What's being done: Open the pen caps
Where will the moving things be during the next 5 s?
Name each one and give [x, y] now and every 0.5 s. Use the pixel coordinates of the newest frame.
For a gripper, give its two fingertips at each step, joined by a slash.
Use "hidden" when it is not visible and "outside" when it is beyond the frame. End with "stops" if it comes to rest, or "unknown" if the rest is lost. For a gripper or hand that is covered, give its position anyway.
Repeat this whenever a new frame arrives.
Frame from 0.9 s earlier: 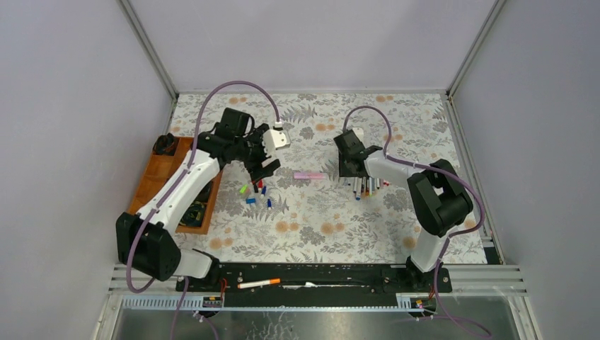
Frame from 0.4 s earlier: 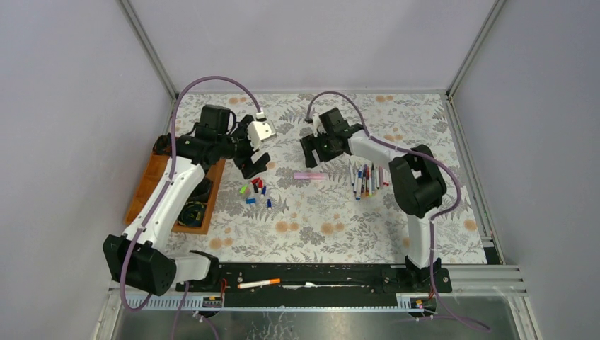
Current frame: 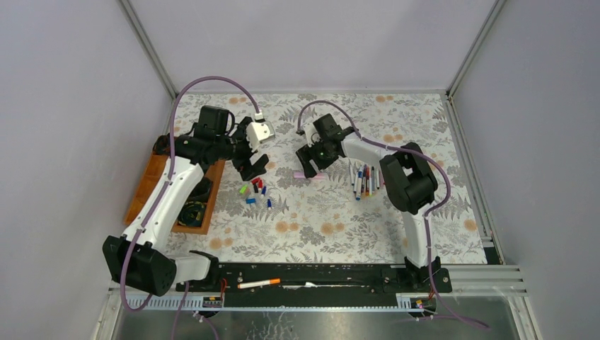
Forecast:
pink highlighter pen: [314, 176] [311, 176] [309, 177] [303, 194] [297, 211] [292, 206] [292, 204] hidden hidden hidden hidden
pink pen cap: [300, 176] [300, 174] [300, 172] [290, 187] [280, 201] hidden hidden hidden hidden hidden hidden
robot's left gripper: [256, 146]/[266, 170] [256, 145]/[266, 169] [257, 156]/[265, 181] [262, 175]/[263, 201] [278, 185]/[273, 210] [281, 197]/[278, 207] [278, 202]/[277, 208] [279, 201]/[278, 206] [280, 198]/[276, 212] [280, 203]/[278, 208] [266, 193]/[264, 198]
robot's right gripper: [306, 177]/[320, 166] [306, 181]/[314, 174] [307, 182]/[312, 178] [300, 197]/[304, 194] [290, 209]/[291, 208] [286, 207]/[288, 207] [285, 206]/[287, 206] [280, 215]/[283, 215] [281, 215]/[283, 216] [278, 214]/[280, 215] [295, 218]/[298, 219]

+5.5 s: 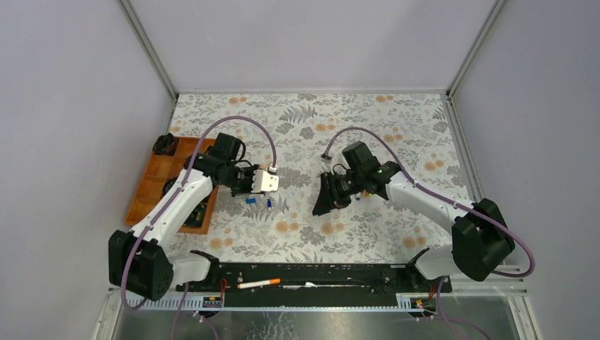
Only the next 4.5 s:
robot's left gripper: [259, 188]/[258, 192] [276, 189]/[276, 193] [273, 191]/[275, 195] [273, 186]/[277, 195] [262, 140]/[276, 160] [224, 144]/[247, 151] [230, 160]/[251, 166] [226, 169]/[248, 175] [224, 156]/[247, 161] [224, 156]/[247, 161]
robot's right gripper: [314, 213]/[317, 213] [329, 189]/[334, 189] [331, 180]/[337, 179] [333, 178]/[340, 177] [329, 178]/[353, 176] [367, 143]/[396, 146] [415, 164]/[440, 175] [400, 171]/[425, 178] [401, 158]/[426, 165] [399, 160]/[424, 166]

